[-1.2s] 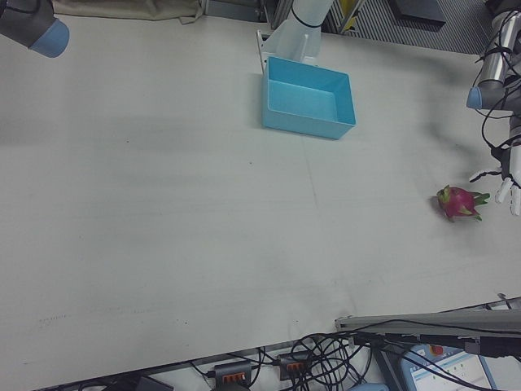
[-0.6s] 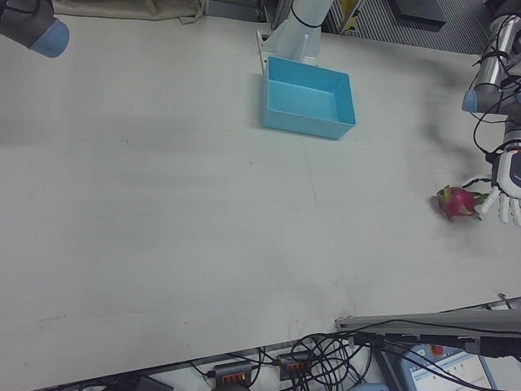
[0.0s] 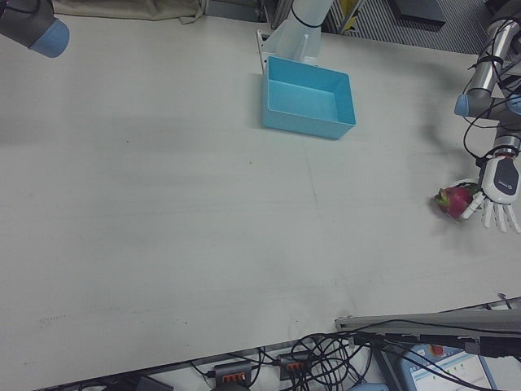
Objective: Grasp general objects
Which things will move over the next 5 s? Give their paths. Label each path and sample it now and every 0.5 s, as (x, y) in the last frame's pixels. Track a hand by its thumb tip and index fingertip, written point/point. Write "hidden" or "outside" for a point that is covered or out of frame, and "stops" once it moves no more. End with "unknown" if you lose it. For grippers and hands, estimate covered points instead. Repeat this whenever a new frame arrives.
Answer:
pink dragon fruit: (457, 201) (456, 202) (455, 203) (454, 204) (454, 196) (449, 181) (434, 156) (417, 131) (382, 107) (348, 82) (326, 69)
white five-fingered robot hand: (450, 188)/(464, 217) (449, 190)/(461, 217) (448, 192)/(459, 218) (447, 195)/(456, 218) (442, 186)/(457, 210) (436, 171)/(451, 195) (426, 143)/(431, 170) (413, 116)/(410, 145) (380, 93)/(372, 121) (346, 69)/(335, 96) (325, 56)/(311, 82)

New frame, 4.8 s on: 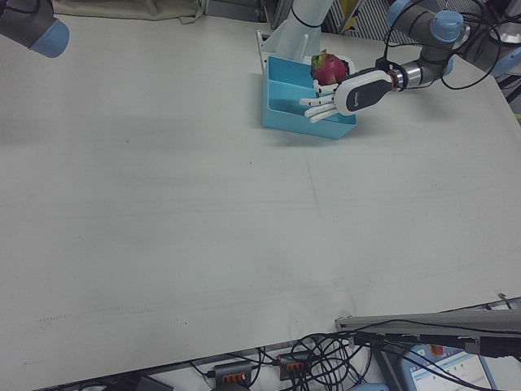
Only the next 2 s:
pink dragon fruit: (329, 69) (322, 69) (313, 79) (305, 90) (298, 99)
white five-fingered robot hand: (328, 57)/(315, 83) (322, 55)/(307, 81) (369, 90)/(352, 128) (417, 126)/(398, 175) (458, 156)/(437, 215)

